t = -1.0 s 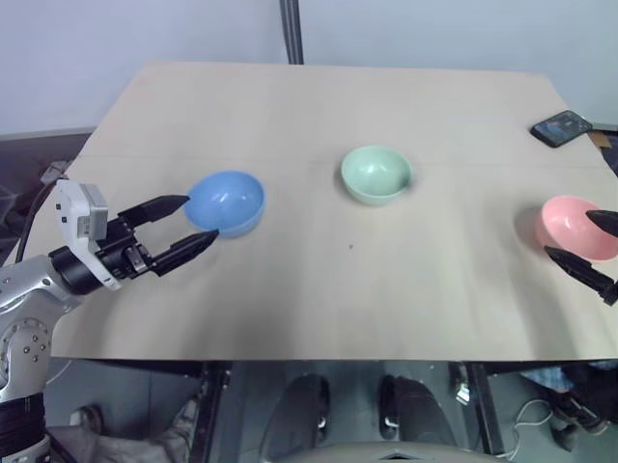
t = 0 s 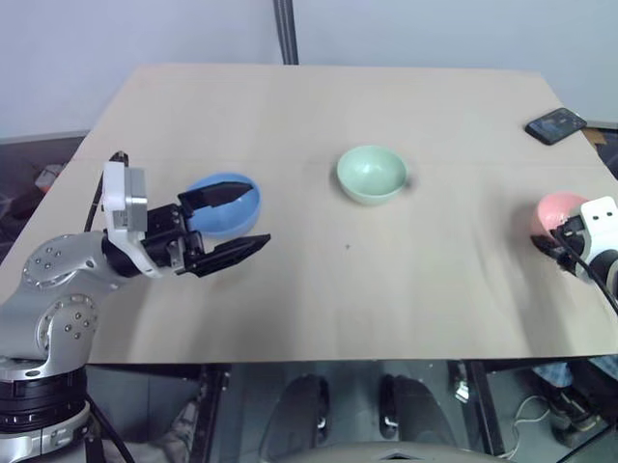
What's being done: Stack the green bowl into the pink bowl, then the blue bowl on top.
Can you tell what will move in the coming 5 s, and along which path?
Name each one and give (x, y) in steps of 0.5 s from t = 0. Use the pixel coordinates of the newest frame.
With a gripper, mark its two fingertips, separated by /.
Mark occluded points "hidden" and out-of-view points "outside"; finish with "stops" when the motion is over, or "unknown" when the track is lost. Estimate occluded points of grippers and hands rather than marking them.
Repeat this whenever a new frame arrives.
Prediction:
pink bowl: (571, 227) (506, 232) (418, 241) (384, 244) (382, 244) (384, 244) (385, 244) (381, 242) stops
green bowl: (372, 175) (373, 175) (374, 175) (375, 174) (371, 171) (369, 164) (391, 175) (398, 243) (382, 235) (390, 235) (388, 236)
left gripper: (254, 185)/(271, 235) (250, 180)/(273, 224) (244, 173)/(274, 210) (289, 152)/(304, 198) (351, 157)/(341, 198) (355, 181)/(351, 189) (366, 203)/(367, 215) (373, 237)/(360, 257) (322, 171)/(322, 221) (218, 200)/(228, 249) (235, 224)/(238, 236)
right gripper: (555, 224)/(530, 237) (485, 231)/(471, 250) (404, 235)/(391, 273) (407, 206)/(380, 247) (457, 181)/(414, 211) (468, 192)/(423, 223) (484, 228)/(442, 260) (509, 247)/(467, 288) (477, 231)/(442, 279) (432, 212)/(416, 267) (407, 208)/(394, 266)

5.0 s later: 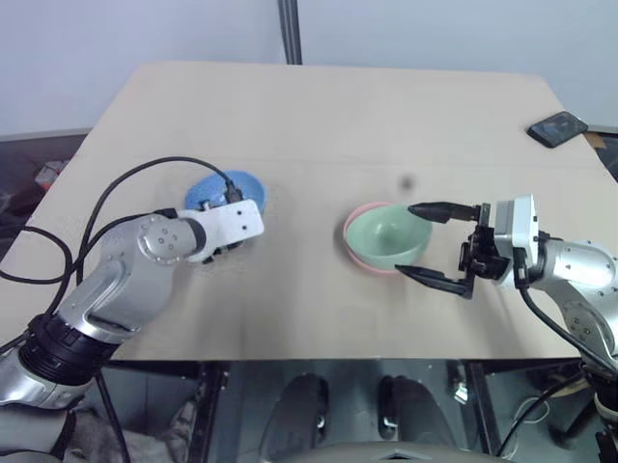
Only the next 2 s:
blue bowl: (225, 203) (241, 176) (385, 173) (385, 199) (389, 220)
left gripper: (235, 224)/(238, 236) (248, 201)/(249, 208) (374, 212)/(379, 224) (312, 210)/(329, 237) (243, 219)/(272, 258)
right gripper: (407, 208)/(394, 266) (416, 211)/(400, 266) (459, 214)/(431, 263) (470, 219)/(445, 262) (499, 230)/(474, 269)

